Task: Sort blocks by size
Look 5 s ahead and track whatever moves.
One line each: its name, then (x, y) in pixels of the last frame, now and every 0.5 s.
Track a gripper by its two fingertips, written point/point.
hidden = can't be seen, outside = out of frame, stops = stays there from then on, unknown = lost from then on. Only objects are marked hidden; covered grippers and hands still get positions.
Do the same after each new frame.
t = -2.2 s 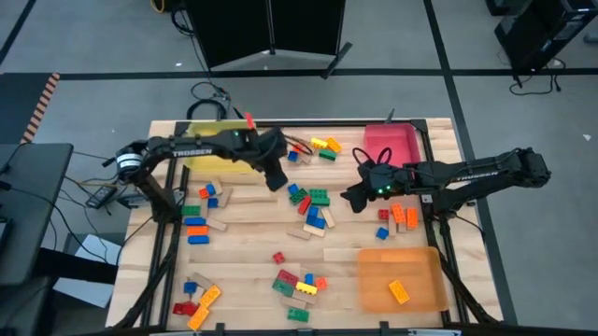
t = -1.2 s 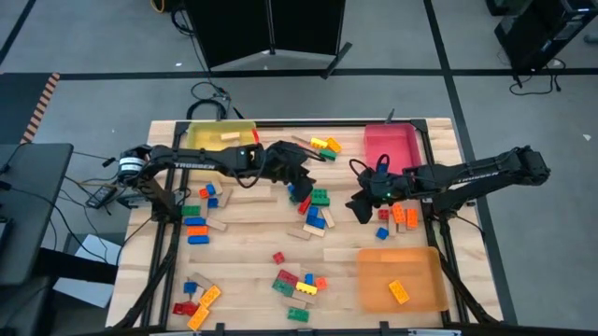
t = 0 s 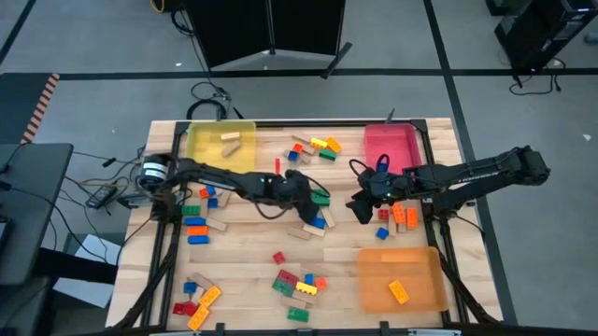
long red brick: hidden hidden hidden hidden hidden (342, 177) (343, 178) (345, 175) (344, 178) (350, 189) (362, 204)
robot's left gripper: (301, 196)/(311, 204) (295, 206)/(305, 213) (297, 205)/(307, 211) (302, 205)/(306, 208) (324, 196)/(327, 199) (341, 185)/(344, 189) (345, 179)/(347, 182) (344, 181)/(347, 184) (344, 184)/(346, 188) (343, 185)/(347, 191) (341, 189)/(342, 195)
robot's right gripper: (346, 206)/(352, 198) (347, 207)/(352, 199) (347, 207)/(352, 199) (347, 207)/(352, 199) (348, 203)/(351, 194) (343, 195)/(344, 186) (349, 197)/(350, 188) (346, 183)/(346, 175) (339, 181)/(338, 173) (337, 183)/(337, 178) (356, 181)/(357, 178)

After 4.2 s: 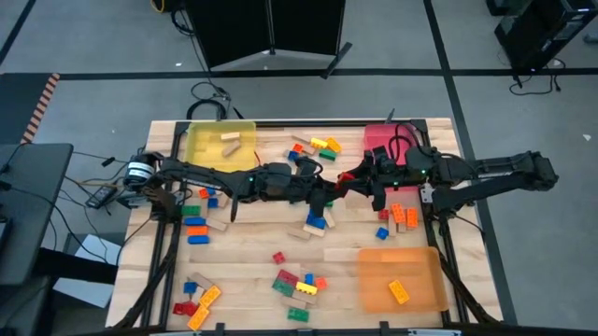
long red brick: (344, 181) (356, 196) (367, 211) hidden hidden hidden hidden (374, 283) stops
robot's left gripper: (344, 187)/(347, 191) (343, 184)/(346, 192) (336, 191)/(337, 198) (303, 194)/(306, 205) (285, 208)/(286, 220) (275, 227)/(277, 238) (286, 232)/(287, 245) (278, 249)/(277, 264) (279, 246)/(274, 259) (274, 240)/(269, 251) (284, 235)/(279, 248)
robot's right gripper: (337, 182)/(337, 177) (342, 182)/(342, 178) (365, 199)/(367, 196) (367, 242)/(371, 240) (372, 280)/(378, 278) (373, 282)/(381, 279) (391, 277)/(398, 272) (401, 271)/(407, 265) (398, 268)/(405, 264) (393, 266)/(400, 263) (391, 265)/(399, 262)

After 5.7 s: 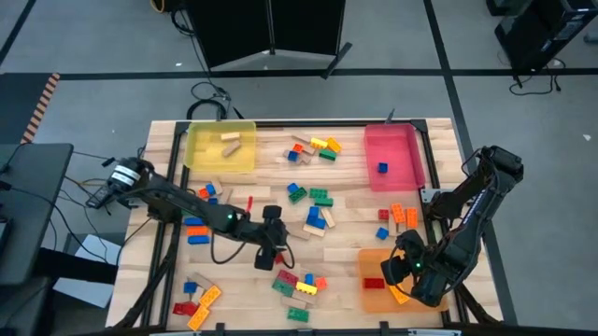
robot's left gripper: (288, 234)/(286, 249) (296, 222)/(296, 243) (295, 236)/(291, 257) (255, 233)/(258, 254) (248, 253)/(258, 271) (267, 267)/(270, 289) (248, 255)/(247, 275) (230, 227)/(230, 246) (232, 208)/(235, 226) (234, 196)/(239, 214) (234, 196)/(239, 215)
robot's right gripper: (390, 266)/(398, 263) (390, 267)/(397, 264) (390, 267)/(397, 264) (390, 268)/(397, 264) (384, 260)/(390, 254) (378, 237)/(386, 233) (384, 222)/(398, 217) (386, 206)/(402, 202) (389, 210)/(403, 207) (385, 212)/(397, 209) (388, 214)/(395, 212)

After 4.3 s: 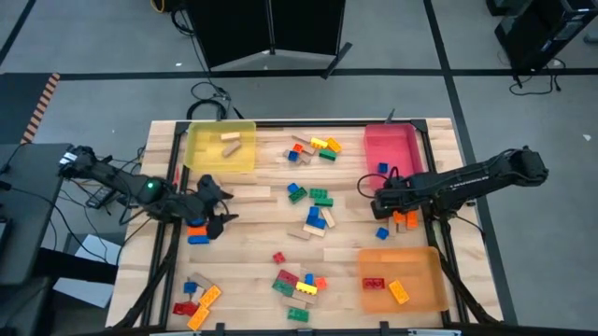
long orange brick: (398, 213) (394, 214) (389, 214) (385, 218) (391, 248) (392, 275) hidden hidden hidden hidden (387, 264)
robot's right gripper: (386, 212)/(399, 209) (387, 213)/(396, 211) (385, 213)/(392, 211) (377, 212)/(384, 210) (382, 242)/(390, 240) (395, 264)/(403, 261) (390, 268)/(399, 265) (386, 267)/(399, 262) (373, 222)/(387, 216) (365, 220)/(382, 210) (332, 195)/(346, 187)

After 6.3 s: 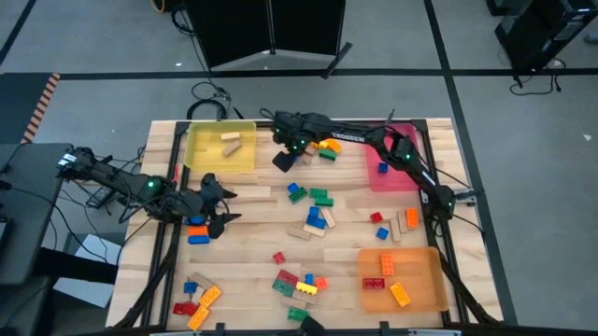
robot's left gripper: (237, 196)/(241, 215) (237, 196)/(241, 215) (237, 196)/(242, 215) (237, 196)/(242, 215) (237, 196)/(242, 215) (237, 196)/(242, 215) (238, 193)/(242, 212) (239, 174)/(248, 192) (238, 154)/(252, 168) (254, 150)/(265, 157) (266, 146)/(273, 149)
robot's right gripper: (284, 163)/(293, 153) (293, 171)/(301, 161) (303, 165)/(312, 158) (301, 165)/(308, 156) (297, 162)/(305, 154) (301, 164)/(306, 157) (314, 167)/(317, 163) (310, 176)/(314, 171) (290, 176)/(296, 170) (295, 170)/(300, 164) (295, 160)/(299, 154)

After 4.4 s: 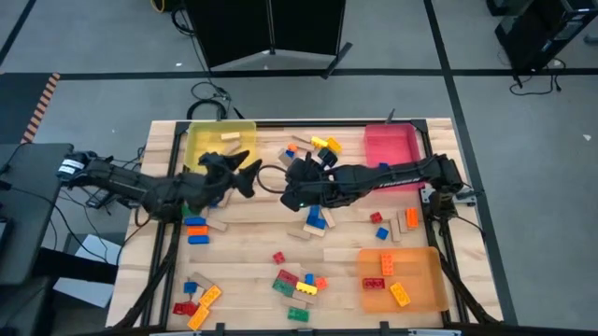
robot's left gripper: (250, 151)/(263, 160) (265, 145)/(272, 148) (272, 148)/(278, 152) (275, 146)/(278, 148) (275, 144)/(276, 145) (252, 132)/(254, 132) (238, 145)/(240, 145) (239, 137)/(243, 138) (236, 135)/(240, 136) (230, 146)/(233, 148) (230, 181)/(231, 182)
robot's right gripper: (295, 171)/(300, 165) (296, 162)/(300, 156) (287, 163)/(290, 156) (283, 163)/(286, 156) (284, 166)/(290, 152) (300, 170)/(309, 154) (295, 164)/(307, 152) (293, 163)/(307, 154) (294, 166)/(307, 156) (317, 190)/(326, 180) (335, 197)/(342, 189)

